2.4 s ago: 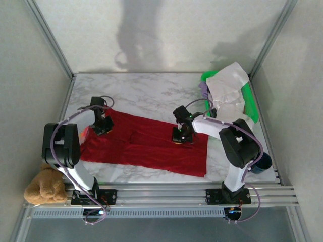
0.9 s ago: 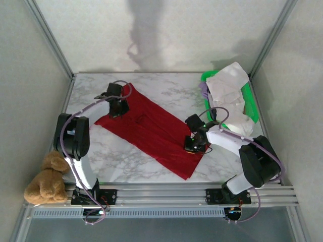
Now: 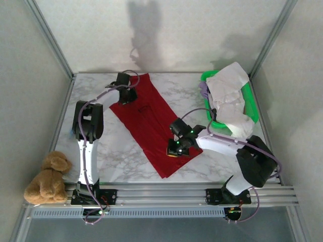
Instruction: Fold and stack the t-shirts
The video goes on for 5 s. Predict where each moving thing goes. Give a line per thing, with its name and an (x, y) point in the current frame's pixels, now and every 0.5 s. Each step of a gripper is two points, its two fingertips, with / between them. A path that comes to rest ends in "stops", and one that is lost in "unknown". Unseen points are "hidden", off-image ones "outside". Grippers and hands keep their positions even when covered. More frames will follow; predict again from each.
robot's left gripper: (135, 98)/(135, 98) (131, 97)/(131, 97) (133, 107)/(133, 107) (146, 96)/(146, 96) (140, 90)/(140, 90) (145, 86)/(145, 86) (152, 88)/(152, 88) (156, 87)/(160, 85) (130, 108)/(138, 105) (129, 151)/(137, 148) (129, 167)/(137, 164)
robot's right gripper: (169, 154)/(169, 154) (176, 148)/(176, 148) (175, 158)/(176, 158) (157, 156)/(157, 156) (161, 154)/(161, 154) (161, 158)/(161, 158) (157, 160)/(157, 160) (163, 158)/(166, 159) (175, 160)/(183, 162) (176, 167)/(185, 169) (174, 167)/(182, 169)

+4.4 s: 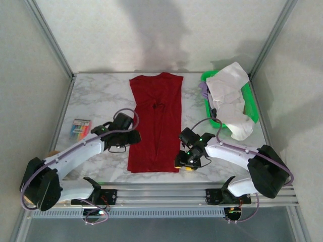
red t-shirt: (156, 123) (156, 123) (156, 123) (156, 123) (156, 123) (159, 125) (160, 122) (160, 115) (159, 110) (159, 109) (159, 107)
robot's left gripper: (129, 141)/(137, 138) (129, 167)/(137, 164) (127, 166)/(135, 163) (132, 167)/(136, 165) (137, 164)/(137, 164) (146, 166)/(146, 166) (150, 169)/(150, 169) (145, 136)/(145, 136) (144, 119)/(144, 119) (142, 114)/(142, 114) (140, 108)/(140, 108)
robot's right gripper: (177, 167)/(185, 169) (174, 167)/(183, 169) (174, 168)/(182, 170) (174, 168)/(181, 169) (172, 168)/(178, 169) (181, 167)/(181, 167) (189, 171)/(189, 171) (182, 137)/(182, 137) (181, 120)/(181, 120) (181, 113)/(181, 113) (180, 106)/(180, 106)

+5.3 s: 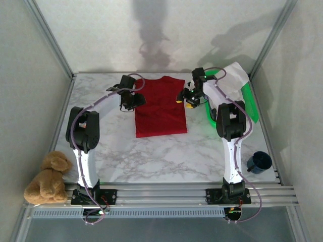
red t-shirt: (159, 106) (159, 106) (159, 106) (159, 106) (159, 106) (159, 106) (159, 106) (159, 106) (159, 106) (160, 109) (160, 123)
robot's left gripper: (136, 106)/(143, 103) (142, 114)/(142, 114) (147, 117)/(147, 117) (148, 93)/(149, 93) (140, 102)/(143, 101) (136, 115)/(139, 113) (163, 111)/(165, 111) (164, 92)/(166, 91) (149, 107)/(149, 107) (147, 128)/(147, 128) (148, 145)/(148, 145)
robot's right gripper: (178, 102)/(186, 106) (181, 110)/(182, 111) (178, 114)/(178, 114) (175, 115)/(175, 115) (171, 103)/(171, 103) (169, 78)/(170, 78) (176, 85)/(177, 85) (185, 94)/(186, 95) (176, 116)/(177, 116) (176, 132)/(177, 132) (178, 151)/(178, 151)

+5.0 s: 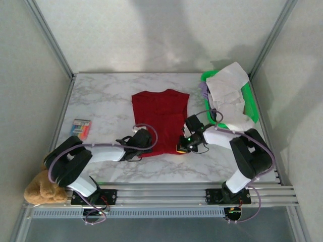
red t-shirt: (160, 123) (159, 135) (159, 135) (159, 135) (159, 136) (159, 134) (160, 130) (160, 126) (162, 123) (163, 118) (163, 115)
robot's left gripper: (148, 145)/(148, 145) (136, 153)/(141, 152) (128, 169)/(136, 166) (131, 168)/(136, 166) (134, 166)/(134, 166) (130, 168)/(130, 168) (137, 126)/(137, 126) (139, 115)/(139, 115) (143, 105)/(143, 105) (142, 102)/(142, 102) (142, 96)/(142, 96)
robot's right gripper: (178, 151)/(178, 151) (184, 161)/(190, 164) (188, 169)/(196, 171) (182, 168)/(189, 170) (181, 169)/(182, 169) (182, 174)/(182, 174) (181, 144)/(181, 144) (183, 129)/(183, 129) (188, 120)/(188, 120) (187, 111)/(187, 111) (187, 108)/(187, 108)

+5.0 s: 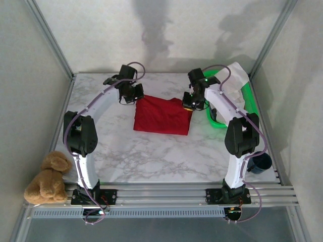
red t-shirt: (163, 115) (165, 109) (164, 111) (164, 111) (162, 114) (164, 118) (165, 119) (164, 119) (164, 120) (163, 122) (163, 125)
robot's left gripper: (142, 96)/(142, 96) (145, 87)/(145, 87) (141, 100)/(147, 97) (136, 95)/(146, 91) (140, 120)/(141, 120) (137, 106)/(145, 103) (146, 100)/(154, 98) (151, 98)/(151, 98) (141, 96)/(141, 96) (135, 130)/(135, 130) (134, 133)/(134, 133)
robot's right gripper: (187, 108)/(187, 108) (188, 101)/(189, 102) (185, 102)/(191, 104) (182, 104)/(189, 105) (180, 129)/(185, 130) (186, 116)/(193, 117) (186, 109)/(193, 110) (186, 106)/(186, 106) (188, 109)/(188, 109) (188, 146)/(188, 146) (187, 143)/(187, 143)

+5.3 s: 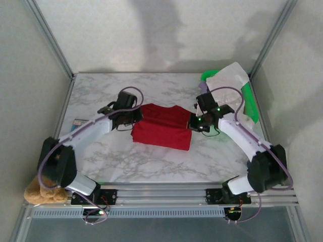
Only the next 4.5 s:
red t-shirt: (163, 127) (163, 124) (164, 122) (164, 121) (164, 121) (163, 121) (162, 121) (162, 120) (147, 113) (126, 102)
robot's left gripper: (139, 116)/(139, 116) (142, 109)/(142, 109) (143, 104)/(143, 104) (140, 105)/(143, 104) (134, 94)/(139, 93) (145, 118)/(145, 118) (140, 115)/(146, 113) (157, 119)/(167, 119) (146, 118)/(157, 118) (117, 104)/(128, 104)
robot's right gripper: (189, 128)/(189, 128) (189, 115)/(189, 115) (190, 113)/(191, 113) (189, 110)/(192, 111) (190, 104)/(196, 106) (187, 123)/(187, 123) (188, 116)/(190, 117) (193, 115)/(196, 115) (197, 116)/(200, 117) (197, 116)/(200, 117)

